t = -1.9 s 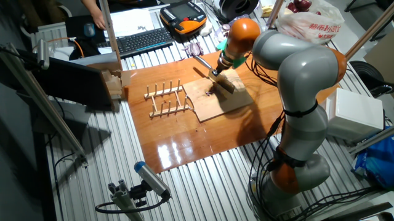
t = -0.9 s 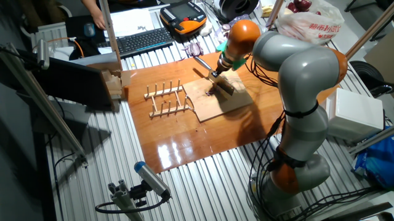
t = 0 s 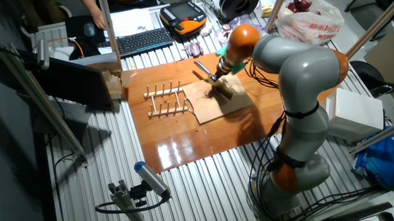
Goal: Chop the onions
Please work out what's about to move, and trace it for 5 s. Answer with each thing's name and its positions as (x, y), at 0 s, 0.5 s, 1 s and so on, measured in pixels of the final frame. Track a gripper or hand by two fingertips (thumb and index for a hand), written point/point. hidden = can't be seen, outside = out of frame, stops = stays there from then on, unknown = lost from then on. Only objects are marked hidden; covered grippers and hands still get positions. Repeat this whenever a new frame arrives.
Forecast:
steel cleaver: (217, 85) (216, 83) (216, 86) (216, 85) (215, 85) (215, 85) (215, 86) (212, 84) (209, 81) (206, 80) (203, 79)
gripper: (212, 81)/(213, 81) (211, 79)/(211, 79) (211, 82)/(211, 82) (209, 82)/(209, 82) (208, 80)/(208, 80) (211, 81)/(211, 81) (210, 82)/(210, 82) (208, 80)/(208, 80) (206, 76)/(206, 76) (204, 75)/(204, 75) (201, 74)/(201, 74)

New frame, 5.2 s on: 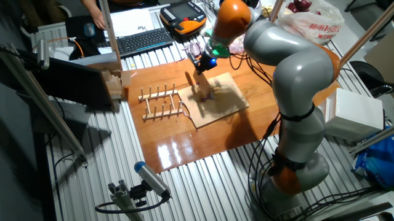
steel cleaver: (201, 79) (196, 80) (198, 82) (196, 81) (183, 86) (181, 87) (177, 88) (175, 88) (172, 90) (171, 92) (171, 93)
gripper: (198, 74)/(199, 74) (193, 76)/(194, 76) (193, 76)/(194, 76) (192, 76)/(192, 76) (183, 79)/(183, 79) (179, 80)/(180, 80) (177, 82)/(177, 82) (175, 83)/(176, 83) (173, 87)/(174, 86) stops

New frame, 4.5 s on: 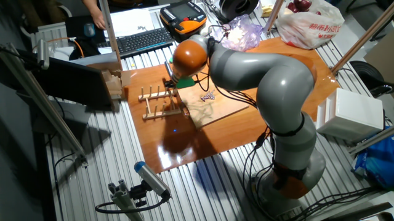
human hand on the right: outside outside outside (372, 50)/(375, 57) (372, 63)/(377, 70) (370, 73)/(375, 80) (366, 77)/(369, 83) outside outside outside outside
gripper: (174, 87)/(174, 87) (174, 87)/(174, 87) (173, 88)/(173, 88) (172, 91)/(172, 91) (171, 91)/(173, 91) (169, 93)/(174, 92) (169, 93)/(174, 92) (169, 93)/(174, 92) (167, 94)/(176, 92) stops

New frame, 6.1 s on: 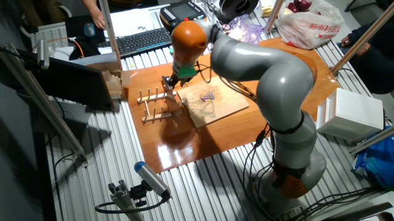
human hand on the left: (106, 24)/(103, 29) (124, 23)/(123, 28) (154, 23)/(155, 30) (154, 26)/(154, 36) (145, 31)/(145, 41) (161, 27)/(163, 34) (144, 22)/(145, 30) (132, 19)/(131, 26) stops
human hand on the right: (344, 41)/(342, 45) (341, 43)/(339, 49) stops
gripper: (172, 87)/(181, 86) (179, 83)/(181, 82) stops

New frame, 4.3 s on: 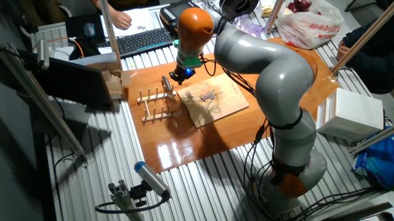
human hand on the left: (131, 19)/(130, 26) (131, 19)/(130, 26) (131, 19)/(130, 26) (131, 19)/(130, 26) (131, 19)/(130, 26) (131, 19)/(130, 26) (131, 19)/(130, 26) (131, 19)/(130, 26) (131, 19)/(130, 26) (132, 20)/(131, 26) (149, 23)/(150, 32)

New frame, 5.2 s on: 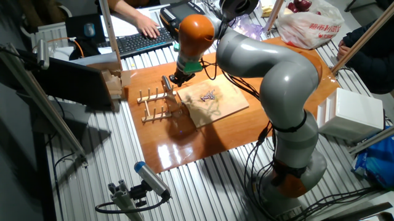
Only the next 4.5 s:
human hand on the left: (158, 25)/(159, 35) (154, 27)/(154, 35) (150, 21)/(150, 28) (136, 15)/(134, 21) (132, 15)/(130, 20) stops
gripper: (178, 85)/(178, 85) (178, 86)/(178, 86) (178, 86)/(178, 86) (177, 87)/(177, 87) (176, 87)/(177, 87) (172, 91)/(177, 90) (171, 93)/(176, 92) (170, 96)/(175, 95) stops

